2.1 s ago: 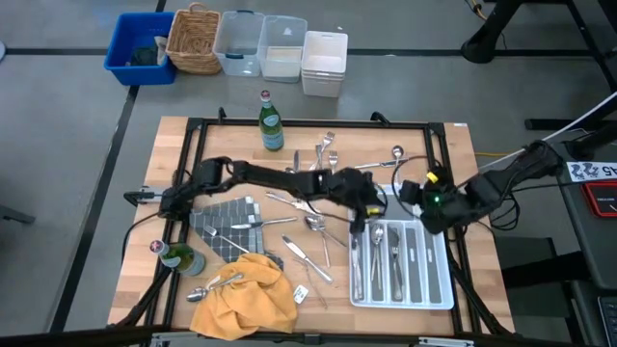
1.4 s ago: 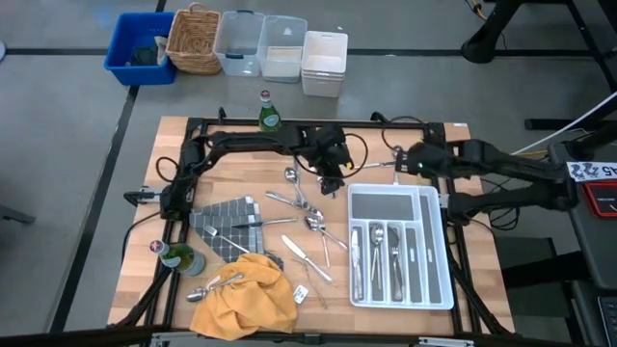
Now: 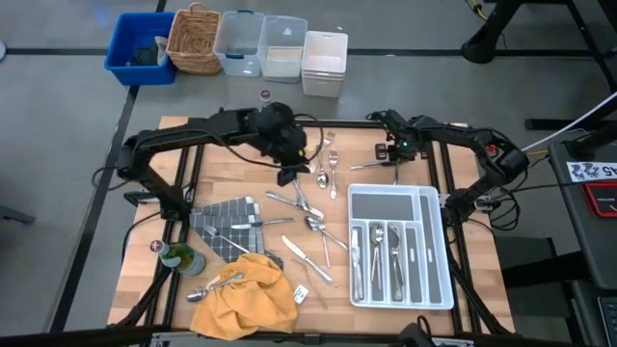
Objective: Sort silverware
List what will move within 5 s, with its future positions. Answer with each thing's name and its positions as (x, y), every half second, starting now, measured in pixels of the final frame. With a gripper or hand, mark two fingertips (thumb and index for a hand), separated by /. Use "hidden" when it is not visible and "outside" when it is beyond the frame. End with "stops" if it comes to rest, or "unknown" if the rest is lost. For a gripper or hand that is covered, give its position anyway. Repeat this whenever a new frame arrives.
silver spoon: (396, 167) (396, 167) (396, 167) (397, 167) (396, 166) (388, 172) (378, 179) (368, 186) (371, 228) (380, 263) (378, 264)
robot's left gripper: (307, 164)/(308, 171) (290, 167)/(291, 173) (284, 164)/(285, 171) (277, 158)/(278, 165) (267, 174)/(269, 180) (269, 186)/(270, 192) stops
robot's right gripper: (395, 159)/(401, 159) (396, 156)/(402, 156) (396, 159)/(401, 159) (397, 159)/(398, 159) (395, 158)/(396, 158) (390, 146)/(391, 146) (377, 147)/(378, 147) (360, 182)/(361, 182) (363, 221)/(364, 221) (382, 249)/(384, 249) (380, 251)/(381, 251)

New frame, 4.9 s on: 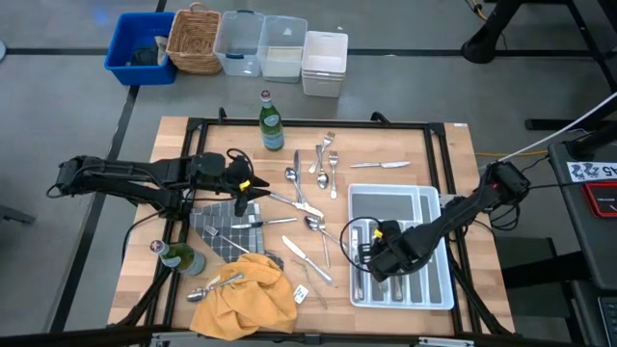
hand on the left: outside outside outside outside outside (31, 101)/(32, 111) (77, 184)/(73, 193) (77, 238)/(74, 247) (51, 276)/(48, 286) (35, 280)/(31, 289) (31, 281)/(27, 291)
robot's right gripper: (379, 253)/(380, 253) (379, 252)/(382, 252) (378, 255)/(384, 255) (381, 246)/(387, 246) (374, 205)/(381, 205) (376, 187)/(382, 186) (377, 176)/(384, 176) (366, 171)/(372, 172) (351, 162)/(357, 164) (343, 152)/(348, 154) (345, 153)/(350, 155)

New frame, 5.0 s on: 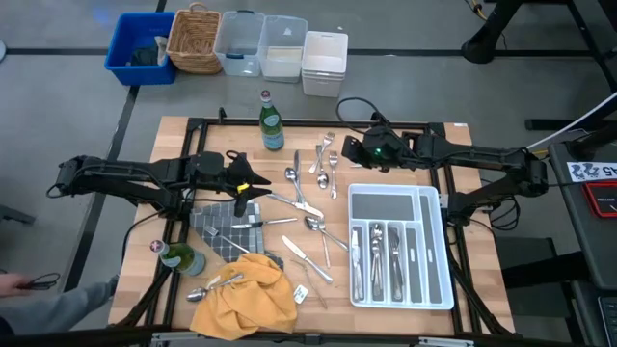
robot's left gripper: (271, 184)/(271, 191) (271, 184)/(271, 191) (271, 184)/(271, 191) (271, 184)/(271, 191) (267, 179)/(268, 186) (265, 174)/(266, 181) stops
robot's right gripper: (345, 153)/(350, 155) (370, 154)/(376, 156) (372, 162)/(378, 165) (376, 162)/(381, 165) (376, 165)/(380, 169) (378, 160)/(381, 165) (380, 166)/(383, 170) (383, 158)/(387, 162) (379, 157)/(382, 162) (381, 154)/(385, 159) (385, 161)/(389, 165)

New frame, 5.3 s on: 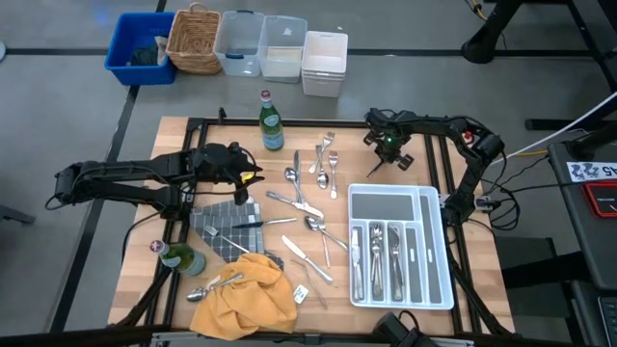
silver table knife: (385, 160) (384, 159) (384, 160) (377, 156) (358, 145) (337, 142) (335, 168) (354, 219) (361, 250) (361, 261) (359, 264)
robot's right gripper: (385, 161)/(387, 162) (385, 161)/(386, 162) (383, 161)/(385, 161) (379, 154)/(381, 154) (355, 141)/(356, 142) (335, 143)/(336, 144) (332, 169)/(333, 169) (353, 225)/(354, 225) (360, 256)/(362, 256) (360, 264)/(362, 264) (357, 264)/(364, 263)

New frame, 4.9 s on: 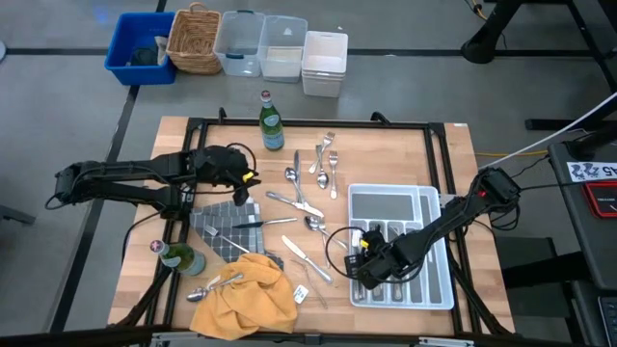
robot's right gripper: (357, 264)/(363, 263) (356, 265)/(363, 264) (344, 253)/(350, 250) (332, 231)/(337, 226) (329, 237)/(332, 231) (328, 238)/(331, 232) (329, 236)/(332, 229) (330, 237)/(332, 230) (330, 234)/(332, 230) (326, 233)/(326, 232) (321, 231)/(321, 231)

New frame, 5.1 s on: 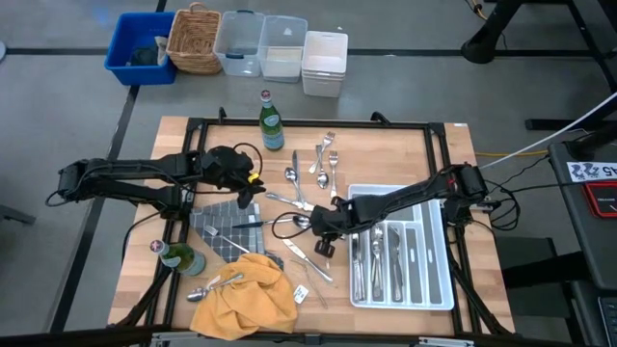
large silver spoon: (318, 228) (325, 219) (358, 229) (377, 257) stops
robot's left gripper: (263, 185)/(265, 190) (265, 206)/(265, 213) (272, 213)/(272, 220) (274, 214)/(273, 221) (275, 214)/(274, 221) (273, 215)/(272, 221) (268, 212)/(267, 219) (266, 219)/(265, 226) (264, 219)/(264, 224) (267, 221)/(266, 223) (279, 219)/(279, 222)
robot's right gripper: (320, 230)/(321, 229) (324, 220)/(324, 220) (359, 233)/(360, 232) (378, 260)/(378, 260) (378, 265)/(379, 265) (375, 266)/(382, 266) (372, 265)/(379, 265) (367, 260)/(374, 260) stops

